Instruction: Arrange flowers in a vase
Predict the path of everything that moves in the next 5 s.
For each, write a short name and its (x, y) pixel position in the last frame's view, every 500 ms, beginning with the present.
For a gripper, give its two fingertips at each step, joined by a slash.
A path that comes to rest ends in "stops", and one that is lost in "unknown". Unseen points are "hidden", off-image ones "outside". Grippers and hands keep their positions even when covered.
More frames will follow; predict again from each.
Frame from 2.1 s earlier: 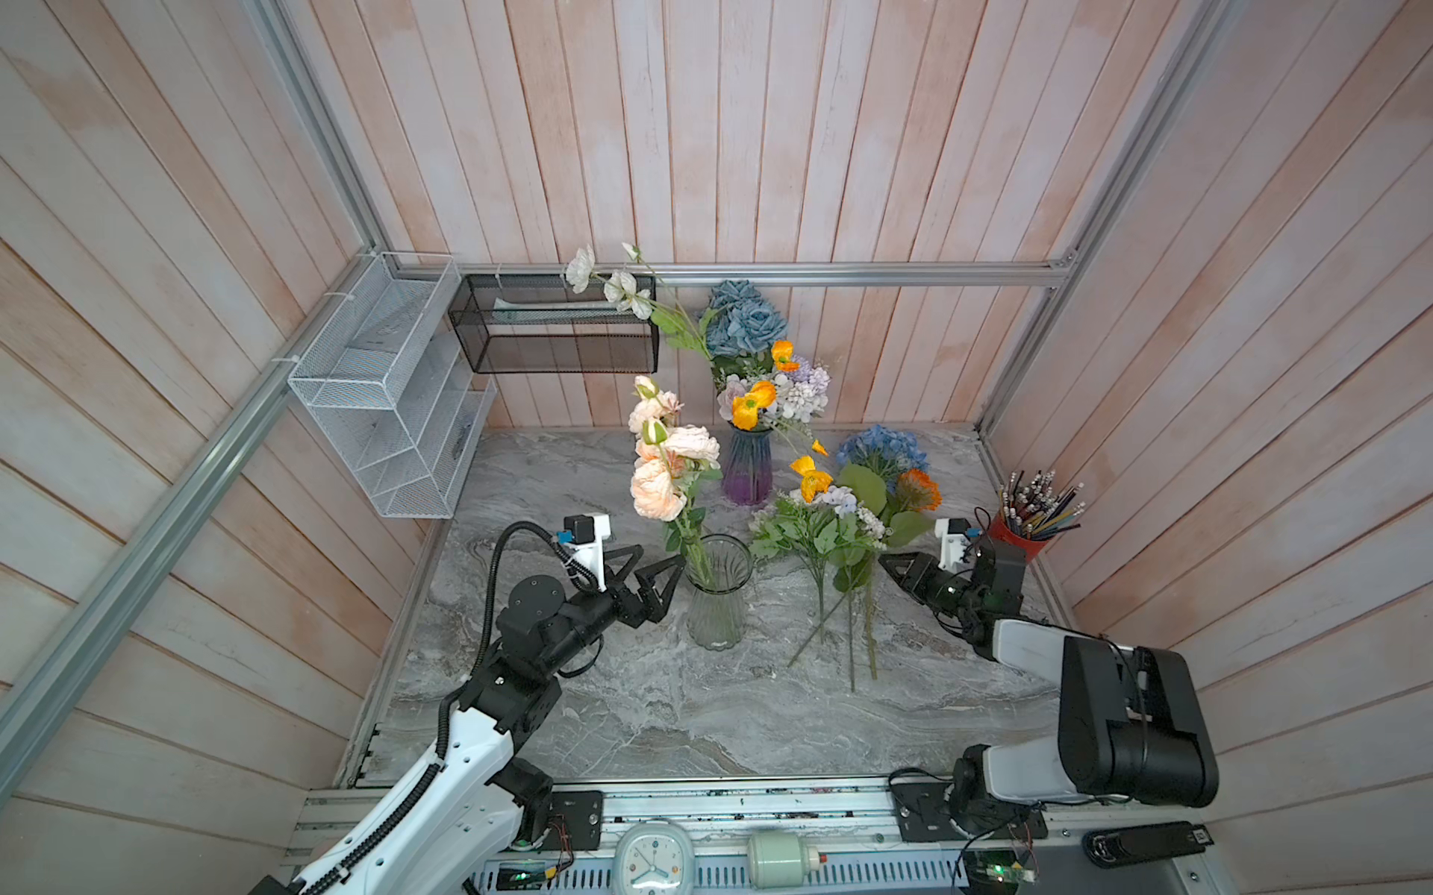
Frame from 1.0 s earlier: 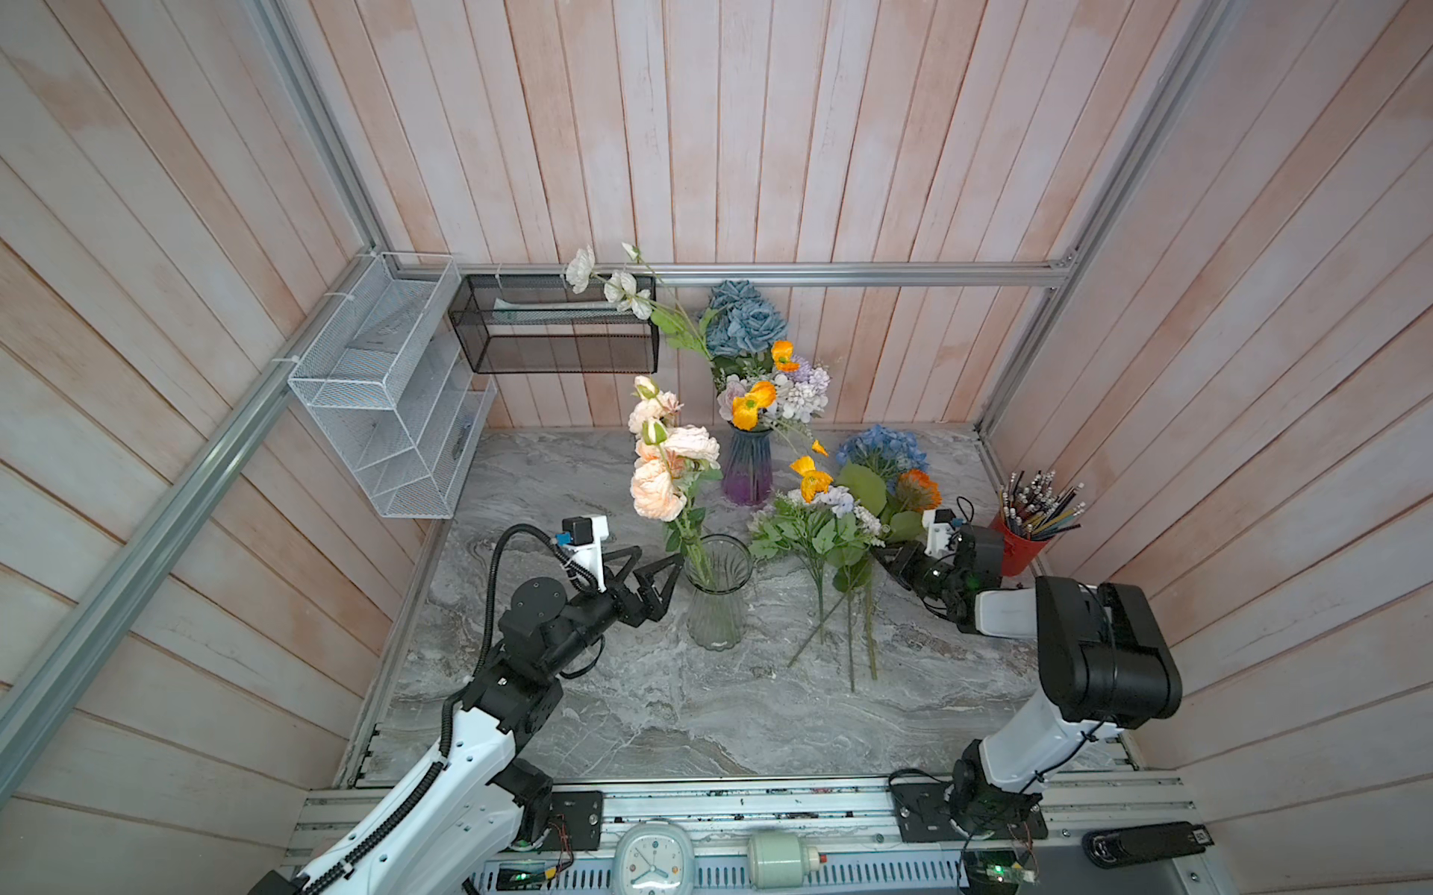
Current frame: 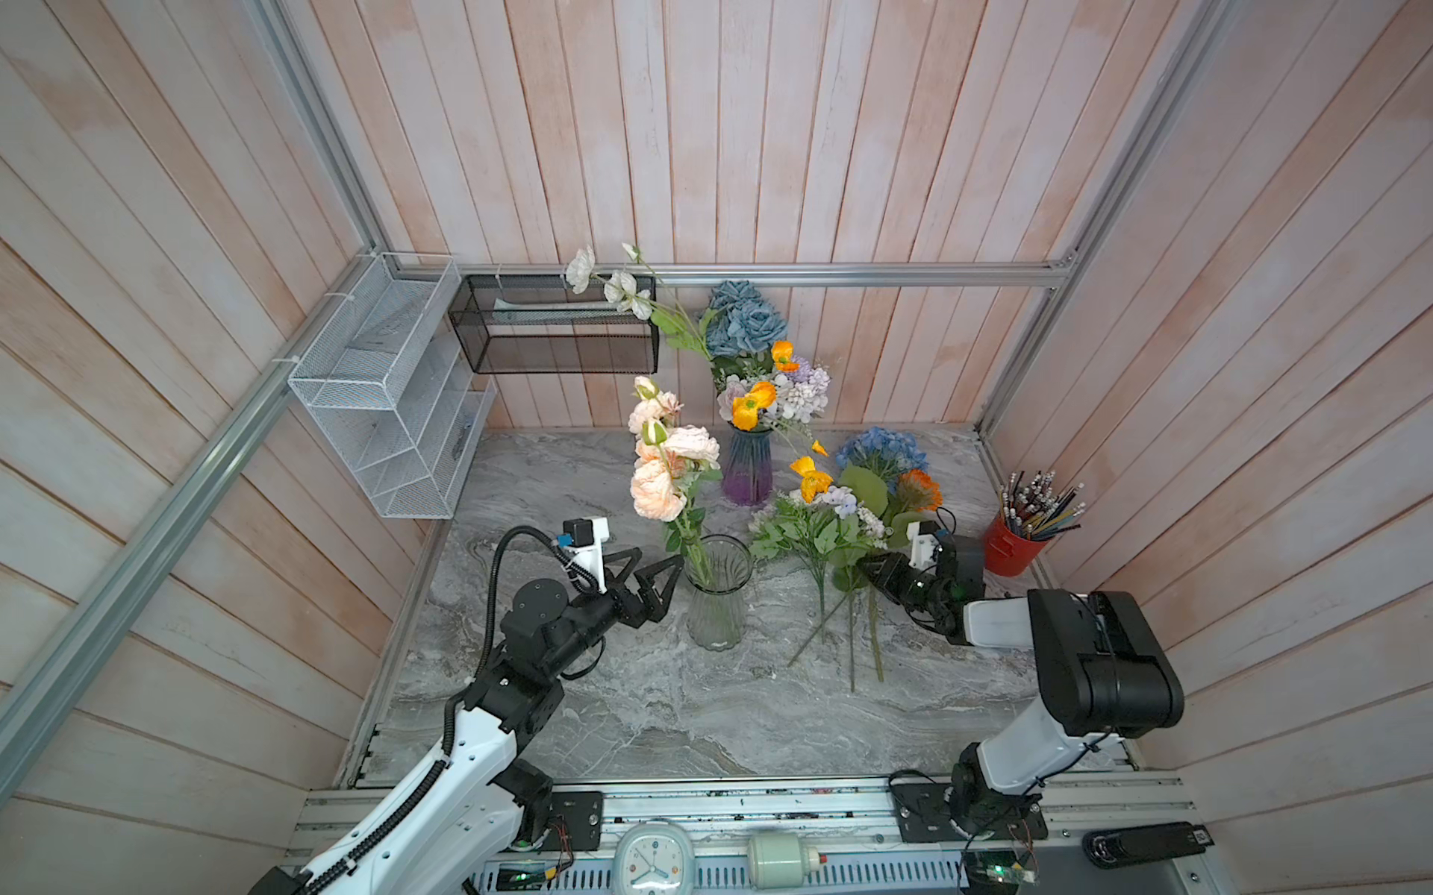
orange flower stem: (875, 550) (878, 539) (920, 490) (1003, 365) (978, 303) (877, 309) (805, 349) (758, 382) (740, 414) (731, 437) (729, 446)
robot's left gripper: (641, 551)/(681, 560) (638, 550)/(680, 558) (641, 550)/(682, 557) (629, 549)/(674, 558) (663, 591)/(702, 617) (681, 582)/(723, 618) (693, 563)/(735, 599) (702, 560)/(739, 591) stops
robot's right gripper: (858, 562)/(866, 569) (864, 553)/(865, 553) (901, 523)/(902, 523) (940, 444)/(941, 444) (904, 414)/(905, 414) (815, 428)/(816, 428) (768, 450)/(768, 450) (744, 470)/(745, 469) (733, 485)/(734, 484) (722, 524)/(722, 524) (721, 537)/(728, 531)

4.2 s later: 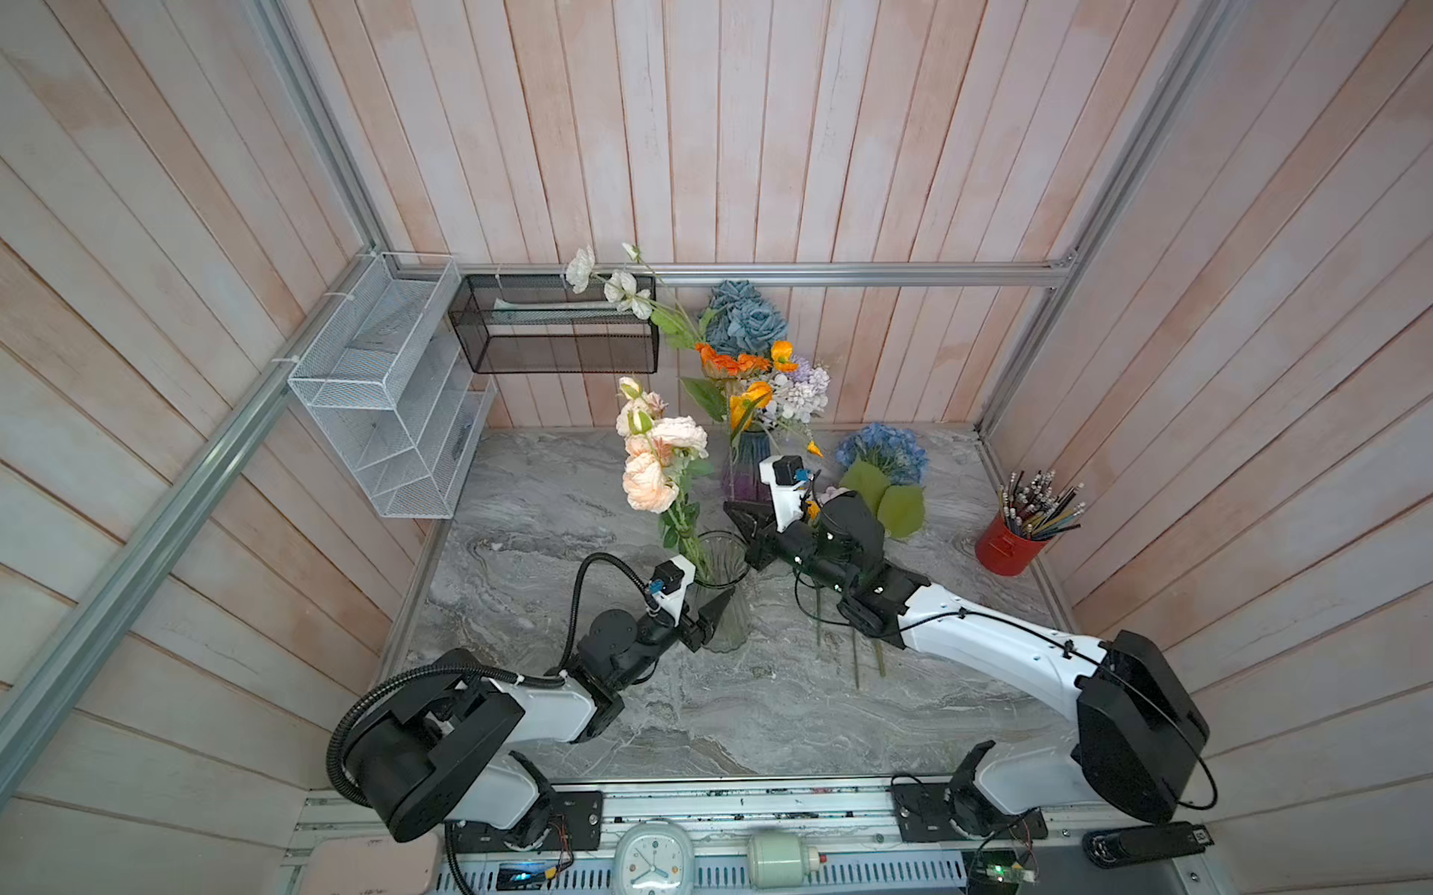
orange flower stem: (732, 432) (730, 441) (728, 450) (725, 459) stops
robot's right gripper: (725, 504)/(726, 504) (719, 528)/(722, 526) (721, 543)/(733, 535) (761, 529)/(777, 519) (892, 480)/(911, 483) (898, 550)/(910, 556) (876, 567)/(885, 572) (873, 563)/(879, 567) (872, 553)/(874, 554) (883, 531)/(883, 531) (869, 548)/(876, 552)

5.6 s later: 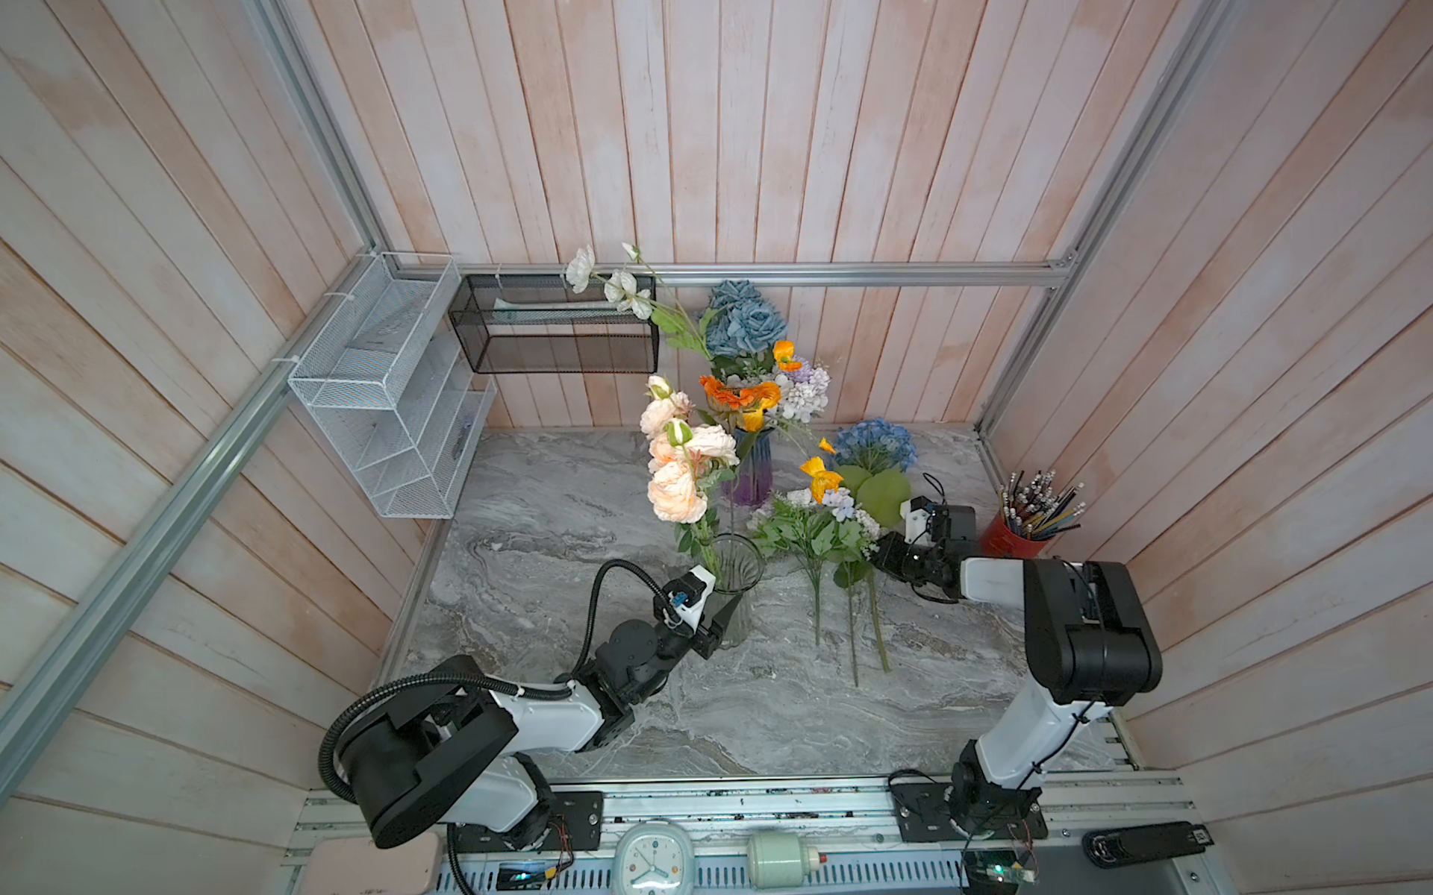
blue hydrangea stem: (873, 503) (882, 501) (923, 454) (967, 336) (860, 312) (799, 302) (775, 371) (777, 418) (786, 459) (801, 456) (802, 454)
robot's right gripper: (863, 550)/(871, 555) (867, 548)/(869, 549) (901, 510)/(903, 510) (921, 441)/(923, 441) (802, 448)/(803, 446) (752, 449)/(753, 446) (733, 490)/(734, 487) (733, 538)/(734, 537) (738, 550)/(745, 543) (745, 561)/(759, 549) (761, 588)/(778, 574)

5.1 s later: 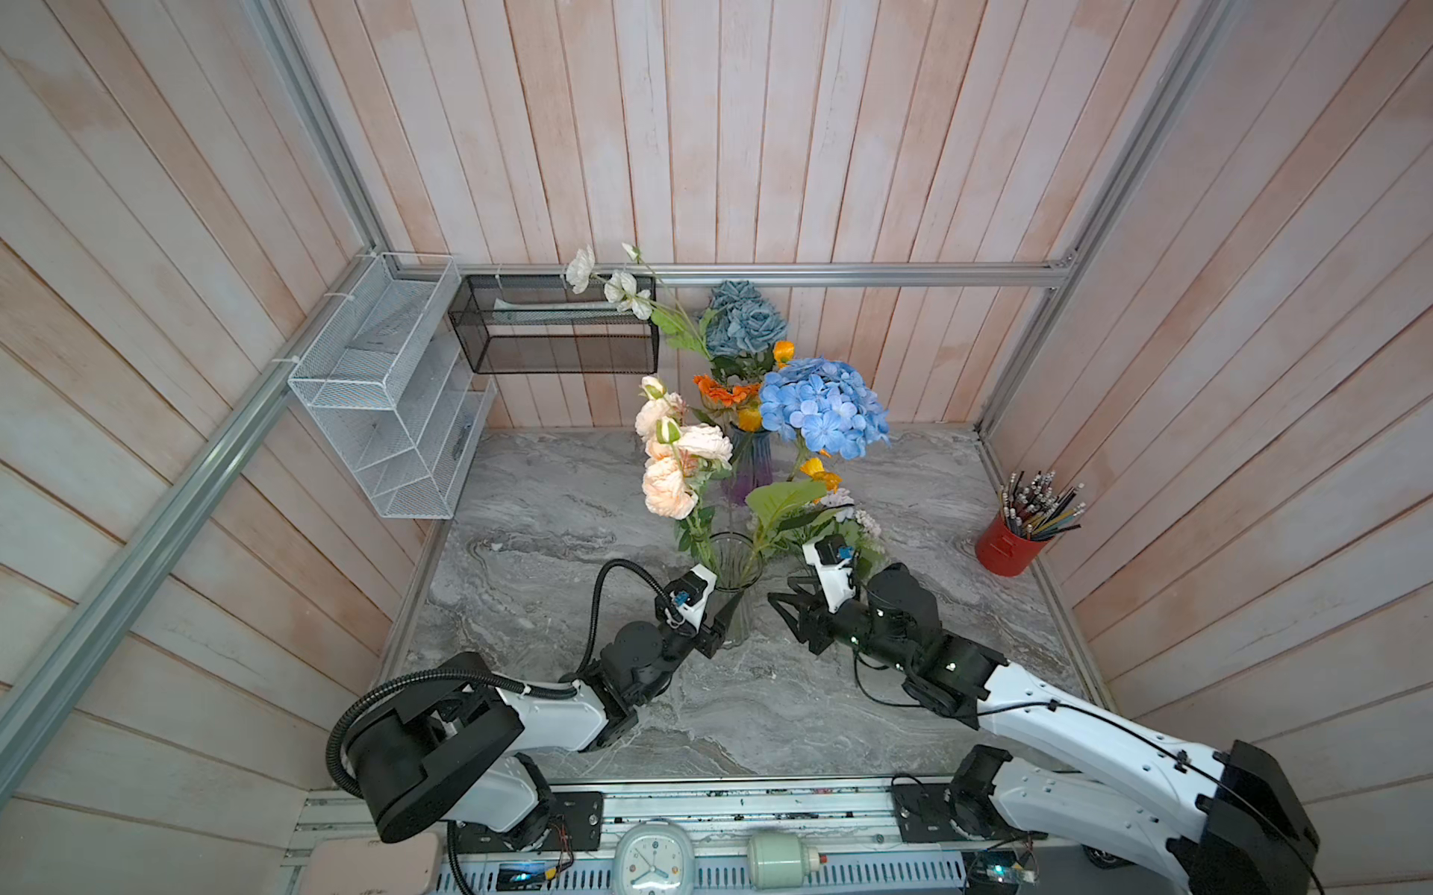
lilac and white bouquet: (815, 541) (815, 541) (815, 541) (815, 541) (815, 541) (823, 525) (833, 505) (834, 479) (828, 449) (822, 419) (778, 442)
robot's right gripper: (770, 594)/(788, 582) (850, 578)/(869, 581) (854, 591)/(869, 596) (842, 576)/(855, 580) (821, 575)/(836, 578) (806, 570)/(819, 573) (813, 558)/(814, 558) (880, 487)/(882, 488) (957, 432)/(959, 432) (876, 439)/(877, 437) (751, 501)/(752, 498)

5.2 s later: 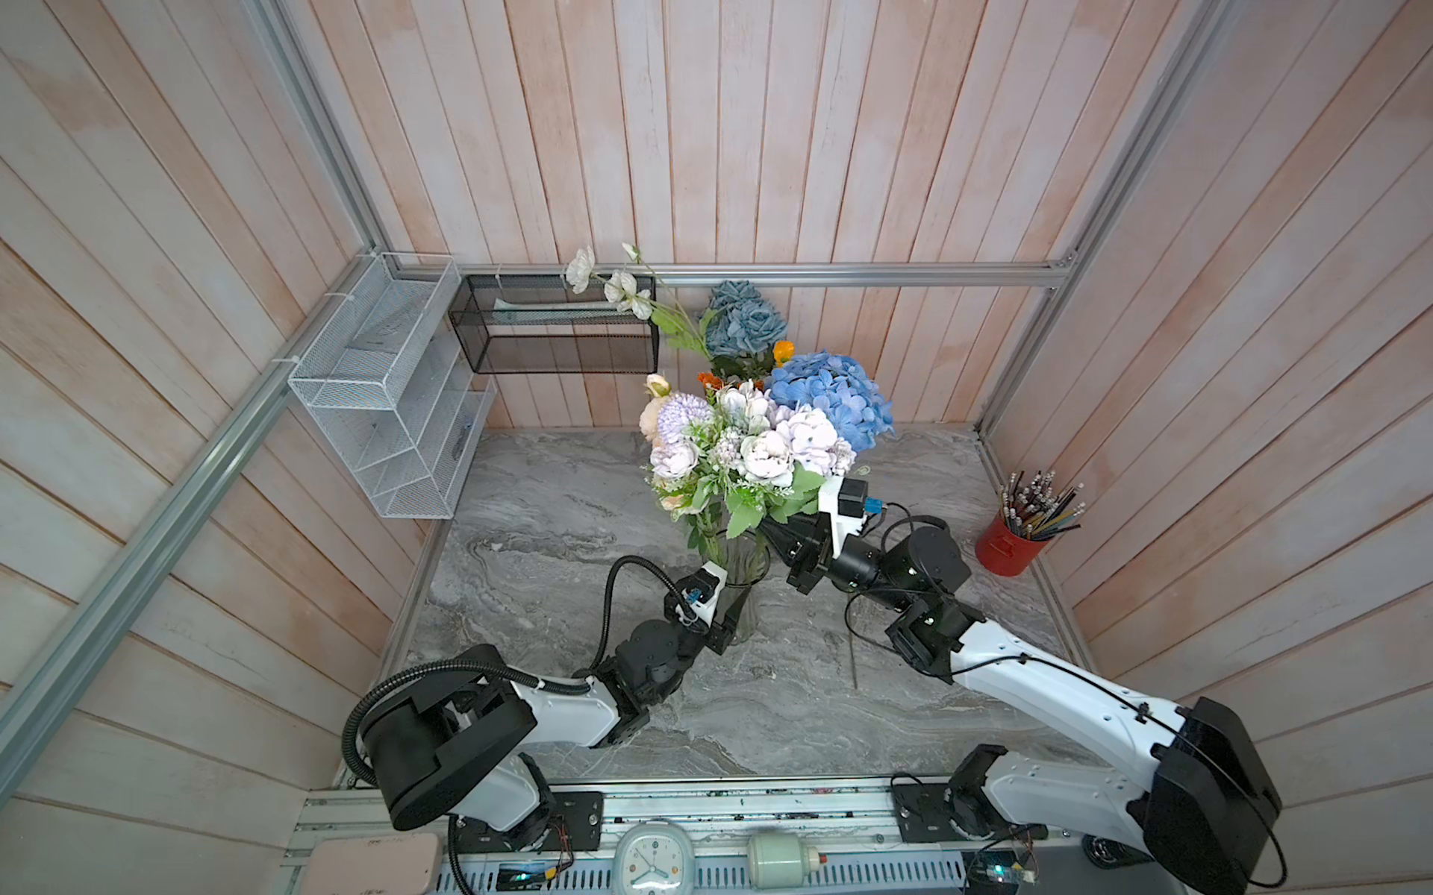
lilac and white bouquet: (750, 465) (743, 486) (746, 506) (746, 521) (737, 521) (744, 494) (764, 493) (763, 505) (762, 524) (765, 540) (764, 548)
robot's right gripper: (750, 513)/(751, 511) (740, 527)/(742, 525) (735, 538)/(742, 530) (748, 565)/(762, 547) (727, 546)/(742, 525) (731, 527)/(732, 525) (760, 513)/(761, 511) (748, 543)/(749, 542) (748, 561)/(760, 548) (759, 591)/(773, 577) (785, 608)/(802, 601)

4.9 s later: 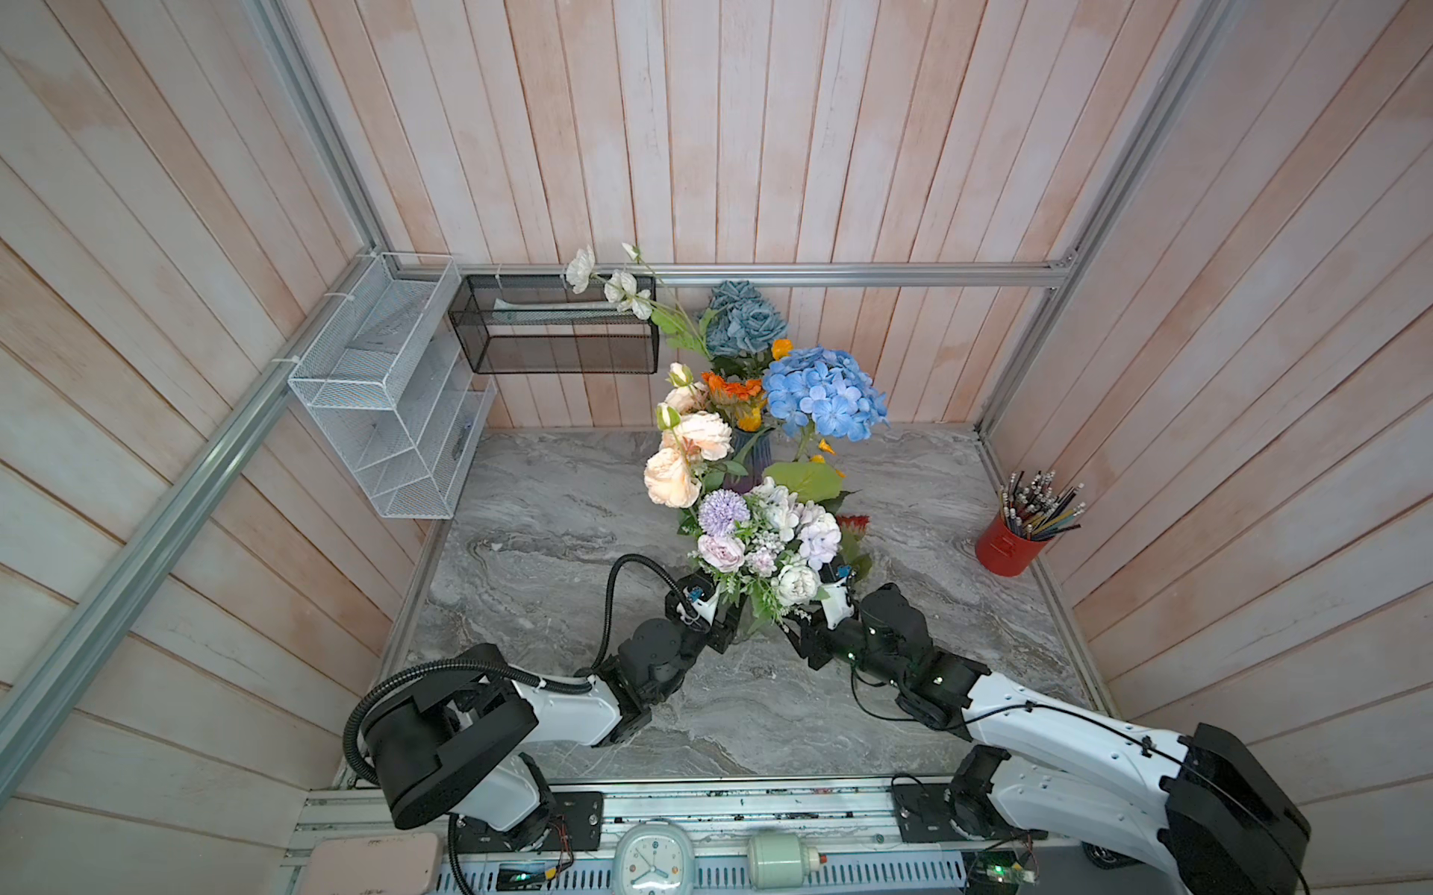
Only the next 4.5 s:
red gerbera stem: (853, 580) (853, 580) (853, 580) (849, 580) (854, 560) (873, 514) (883, 468) (869, 448) (798, 432) (661, 436)
robot's left gripper: (717, 567)/(748, 586) (716, 566)/(748, 586) (715, 566)/(748, 586) (715, 566)/(747, 586) (715, 566)/(747, 586) (715, 566)/(747, 586) (715, 567)/(748, 587) (703, 578)/(751, 612) (683, 589)/(732, 623) (635, 592)/(689, 614)
robot's right gripper: (774, 612)/(790, 603) (854, 585)/(872, 590) (841, 578)/(857, 581) (842, 587)/(846, 588) (853, 573)/(853, 573) (863, 528)/(864, 528) (899, 482)/(899, 482) (886, 477)/(886, 477) (819, 477)/(819, 477) (677, 487)/(677, 486)

